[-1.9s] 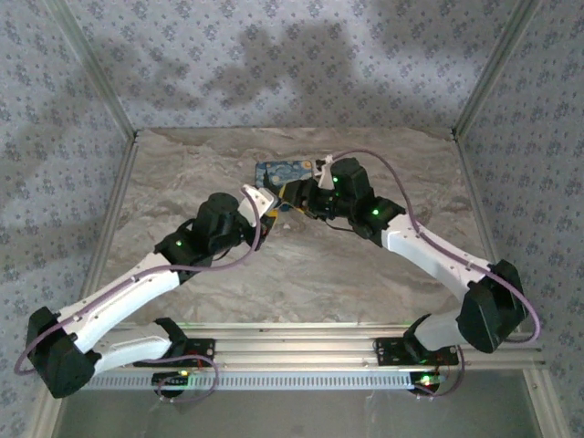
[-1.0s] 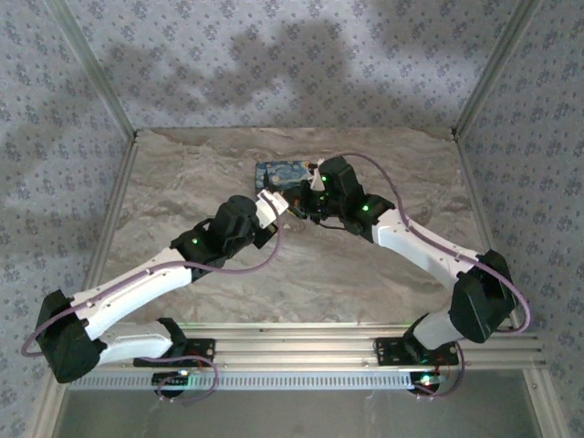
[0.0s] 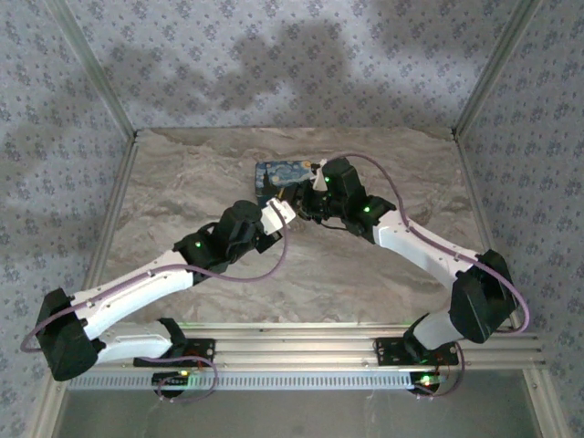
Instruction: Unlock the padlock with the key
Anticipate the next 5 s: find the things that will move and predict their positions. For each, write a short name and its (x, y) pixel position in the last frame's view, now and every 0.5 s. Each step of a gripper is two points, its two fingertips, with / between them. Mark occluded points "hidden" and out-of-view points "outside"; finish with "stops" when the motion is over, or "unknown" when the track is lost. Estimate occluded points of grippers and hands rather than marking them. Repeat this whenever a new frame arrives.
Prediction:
small silver keys on a ring: hidden hidden (281, 200) (282, 199) (283, 199) (285, 198) (284, 198) (278, 200) (261, 205) (243, 224) (237, 216)
robot's left gripper: (276, 213)/(277, 214) (275, 212)/(275, 212) (271, 206)/(284, 222) (265, 196)/(274, 204) (282, 195)/(283, 198) (283, 196)/(283, 198) (283, 198)/(283, 200) (277, 200)/(277, 200) (257, 206)/(257, 206) (240, 218)/(241, 218) (235, 219)/(235, 219)
robot's right gripper: (279, 199)/(283, 203) (280, 203)/(281, 204) (282, 203)/(282, 203) (289, 188)/(289, 188) (283, 187)/(283, 187) (282, 185)/(282, 185) (280, 189)/(280, 189) (276, 192)/(279, 186) (291, 179)/(303, 178) (282, 207)/(297, 207) (280, 203)/(296, 203)

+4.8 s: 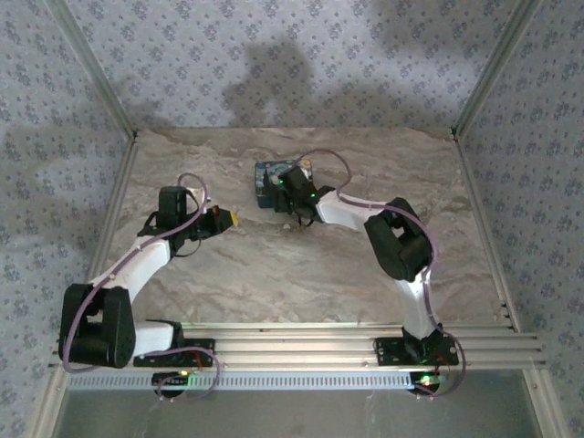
blue Starry Night tin box: (284, 184) (283, 182) (283, 181) (284, 185) (278, 202) (275, 203) (276, 203) (275, 203) (275, 202) (277, 201) (282, 202)
small silver keys on a ring: (237, 216) (237, 216) (239, 219) (248, 229) (265, 248) (270, 240) (273, 235) (274, 230) stops
robot's left gripper: (235, 219)/(235, 218) (235, 219)/(235, 219) (235, 219)/(235, 219) (248, 225)/(248, 225) (261, 250)/(261, 250) (266, 243)/(267, 243) (270, 237)/(270, 237) (270, 230)/(270, 230) (271, 228)/(271, 228) (273, 226)/(273, 226) (277, 229)/(277, 229)
robot's right gripper: (280, 201)/(296, 202) (281, 202)/(295, 203) (282, 202)/(289, 202) (287, 206)/(291, 206) (281, 219)/(285, 220) stops

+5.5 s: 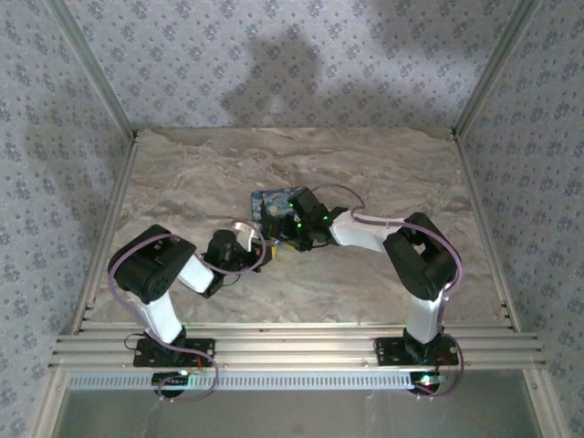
robot's left gripper: (274, 248)/(274, 248) (274, 249)/(274, 249) (275, 251)/(275, 251) (277, 248)/(277, 248) (276, 250)/(276, 250) (276, 251)/(276, 251) (266, 245)/(275, 245) (262, 254)/(268, 252) (266, 249)/(272, 247) (270, 247)/(274, 245) (275, 245)/(277, 244)

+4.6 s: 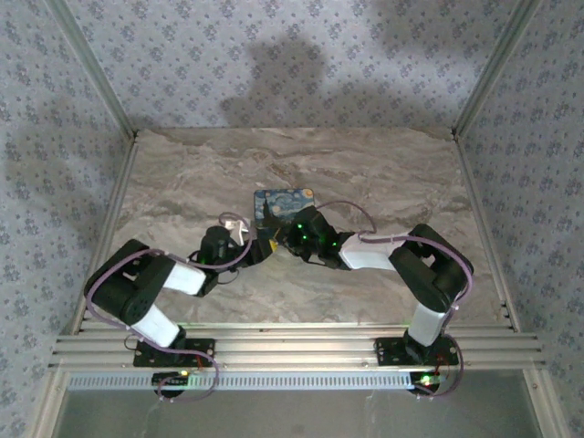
blue Starry Night tin box: (285, 214) (286, 213) (286, 213) (285, 214) (283, 216) (281, 217) (279, 218) (272, 215) (263, 214) (254, 216) (252, 217)
small blue padlock: (278, 243) (280, 242) hidden hidden hidden (284, 245) (279, 245) (268, 241) hidden hidden (230, 235)
robot's left gripper: (270, 247)/(275, 245) (278, 243)/(278, 243) (283, 245)/(283, 245) (285, 250)/(285, 250) (284, 251)/(284, 252) (282, 252)/(282, 252) (275, 252)/(275, 252) (264, 250)/(264, 250) (245, 248)/(245, 248) (223, 242)/(223, 242) (232, 246)/(232, 246)
robot's right gripper: (278, 237)/(281, 240) (279, 236)/(282, 239) (284, 238)/(287, 240) (287, 243)/(290, 245) (282, 244)/(290, 250) (279, 237)/(292, 247) (287, 237)/(301, 247) (290, 237)/(303, 247) (293, 234)/(306, 243) stops

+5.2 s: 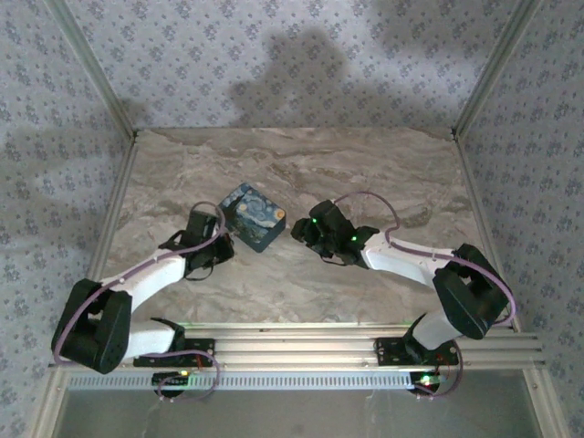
small blue padlock: (230, 235) (223, 234) (223, 233) (224, 232) (219, 229) (215, 225) (209, 219) (220, 207) (271, 200) (293, 204) (309, 211)
small silver keys on a ring: hidden hidden hidden hidden hidden hidden hidden (220, 214) (269, 207) (289, 211) (301, 217)
robot's left gripper: (229, 250)/(229, 250) (224, 249)/(224, 249) (223, 246)/(224, 246) (225, 241)/(225, 241) (220, 237)/(220, 237) (216, 231)/(216, 231) (209, 225)/(209, 225) (206, 222)/(206, 222) (262, 205)/(262, 205) (316, 212)/(316, 212) (303, 206)/(325, 206)
robot's right gripper: (296, 231)/(310, 240) (299, 230)/(312, 239) (299, 230)/(312, 239) (298, 230)/(312, 239) (295, 233)/(308, 241) (290, 228)/(304, 236) (291, 220)/(305, 229) (290, 219)/(304, 227) (324, 214)/(338, 222) (355, 230)/(370, 238) (360, 229)/(379, 237)

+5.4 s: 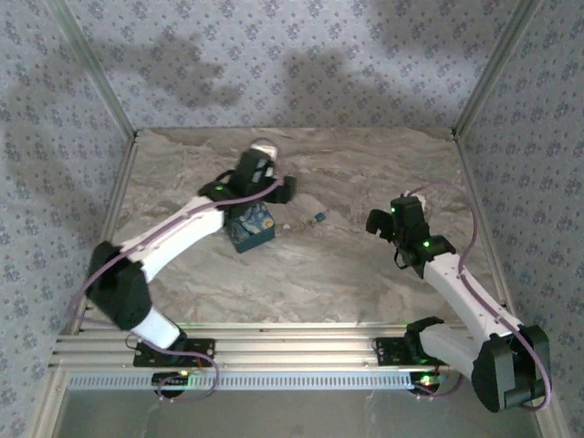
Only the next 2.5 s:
robot's left gripper: (256, 178)/(288, 183) (170, 202)/(202, 201) (142, 208)/(172, 198) (149, 195)/(179, 188) (166, 215)/(195, 210) (170, 214)/(199, 211)
robot's right gripper: (377, 218)/(409, 228) (396, 217)/(428, 227) (398, 215)/(429, 223) (395, 209)/(426, 214) stops

